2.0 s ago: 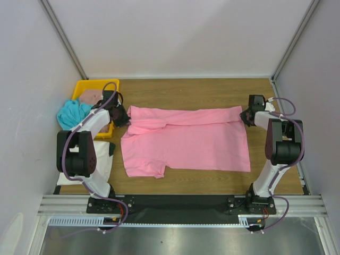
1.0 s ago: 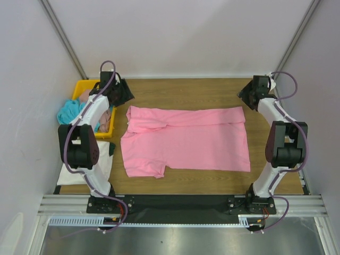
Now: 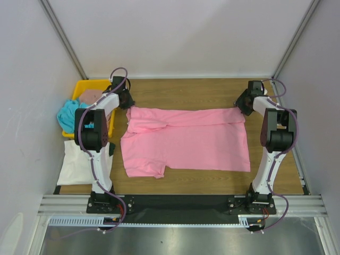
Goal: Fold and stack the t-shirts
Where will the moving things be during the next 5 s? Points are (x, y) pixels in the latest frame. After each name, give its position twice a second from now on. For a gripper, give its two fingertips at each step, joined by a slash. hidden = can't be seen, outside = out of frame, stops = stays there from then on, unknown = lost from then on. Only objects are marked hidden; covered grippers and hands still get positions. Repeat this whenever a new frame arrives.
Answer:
pink t-shirt: (184, 140) (184, 140) (184, 140) (184, 140) (184, 140) (184, 140) (187, 125) (189, 121) stops
robot's left gripper: (130, 107)/(133, 105) (132, 109)/(132, 109) (130, 107)/(130, 107) (130, 103)/(139, 101) (143, 106)/(144, 106) (143, 111)/(143, 111) (146, 100)/(146, 100) (142, 94)/(147, 90) (139, 110)/(146, 100) (144, 118)/(148, 108) (146, 116)/(149, 110)
robot's right gripper: (236, 106)/(243, 112) (237, 112)/(243, 117) (238, 113)/(243, 118) (238, 112)/(244, 116) (236, 110)/(236, 110) (235, 115)/(235, 115) (235, 100)/(235, 100) (235, 96)/(235, 96) (233, 80)/(240, 85) (238, 87)/(248, 96) (238, 87)/(250, 97)

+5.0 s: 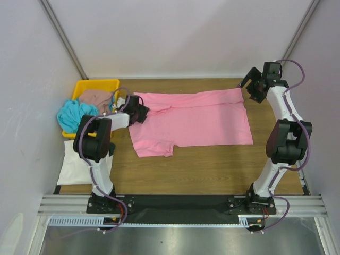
robot's left gripper: (146, 116)/(149, 110) (148, 112)/(148, 112) (147, 110)/(147, 110) (146, 115)/(146, 115) (139, 118)/(146, 110) (152, 94)/(160, 89) (165, 98)/(174, 97) (166, 106)/(173, 107) (165, 108)/(171, 108) (165, 109)/(170, 110) (166, 112)/(170, 112)
robot's right gripper: (239, 87)/(250, 97) (239, 88)/(251, 98) (239, 88)/(251, 98) (239, 92)/(250, 102) (237, 93)/(249, 104) (212, 90)/(223, 97) (212, 97)/(221, 105) (218, 100)/(224, 105) (222, 101)/(226, 105) (223, 102)/(225, 103) (224, 102)/(224, 102)

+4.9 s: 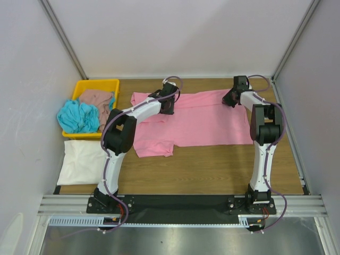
robot's left gripper: (166, 112)/(170, 112) (167, 114)/(168, 114) (167, 114)/(167, 114) (167, 112)/(167, 112) (166, 116)/(167, 116) (149, 98)/(159, 95) (140, 100)/(150, 95) (136, 102)/(146, 97) (136, 107)/(145, 103) (136, 111)/(145, 107) (135, 114)/(144, 110)
robot's right gripper: (224, 102)/(224, 102) (224, 102)/(224, 102) (225, 101)/(225, 101) (227, 99)/(227, 99) (225, 104)/(228, 107) (236, 95)/(242, 100) (241, 97)/(246, 102) (241, 101)/(244, 105) (243, 102)/(243, 102) (244, 104)/(244, 104) (245, 105)/(245, 105)

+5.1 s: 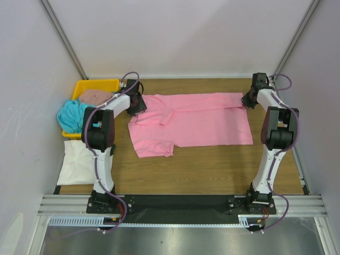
robot's left gripper: (135, 114)/(143, 111) (135, 113)/(143, 109) (135, 121)/(142, 117) (136, 123)/(143, 120) (139, 123)/(139, 123) (136, 118)/(136, 118) (136, 121)/(136, 121) (133, 118)/(140, 115) (142, 92)/(153, 87) (149, 100)/(158, 93) (149, 99)/(156, 91)
robot's right gripper: (245, 105)/(245, 105) (245, 105)/(245, 105) (245, 106)/(245, 106) (245, 106)/(245, 106) (245, 106)/(245, 106) (245, 106)/(245, 106) (245, 106)/(245, 106) (239, 103)/(246, 109) (222, 89)/(231, 96) (222, 93)/(231, 100) (224, 92)/(233, 99)

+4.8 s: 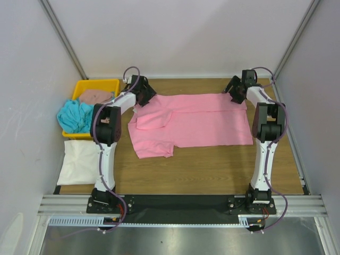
pink t-shirt: (189, 122) (189, 119) (189, 115) stops
robot's left gripper: (149, 102)/(156, 94) (150, 95)/(157, 87) (149, 90)/(156, 82) (137, 75)/(149, 66) (130, 139)/(143, 130) (133, 148)/(144, 138) (140, 142)/(151, 133) (144, 141)/(153, 133) (144, 147)/(153, 138) (142, 147)/(151, 139) (144, 147)/(147, 144)
robot's right gripper: (223, 93)/(232, 100) (224, 86)/(232, 93) (224, 82)/(232, 90) (233, 67)/(244, 75) (232, 116)/(244, 127) (210, 127)/(224, 135) (184, 133)/(196, 139) (166, 135)/(178, 140) (158, 140)/(169, 144) (160, 144)/(168, 147) (167, 144)/(168, 144)

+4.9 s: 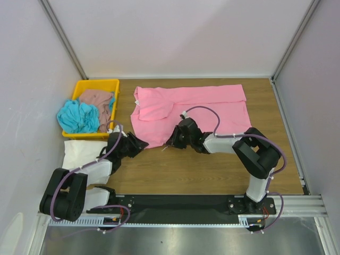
robot's left gripper: (144, 147)/(148, 143) (142, 139)/(142, 139) (138, 146)/(141, 144) (137, 153)/(146, 146) (141, 152)/(149, 145) (142, 150)/(150, 143) (144, 150)/(151, 143) (143, 150)/(151, 143) (144, 150)/(151, 143) (144, 149)/(152, 142) (148, 147)/(155, 141)
robot's right gripper: (166, 143)/(168, 144) (168, 143)/(168, 143) (169, 146)/(174, 148) (169, 147)/(180, 150) (160, 141)/(174, 144) (152, 145)/(163, 148) (155, 153)/(164, 157) (158, 148)/(167, 150) (155, 150)/(157, 151) (157, 148)/(158, 150) (159, 146)/(159, 147)

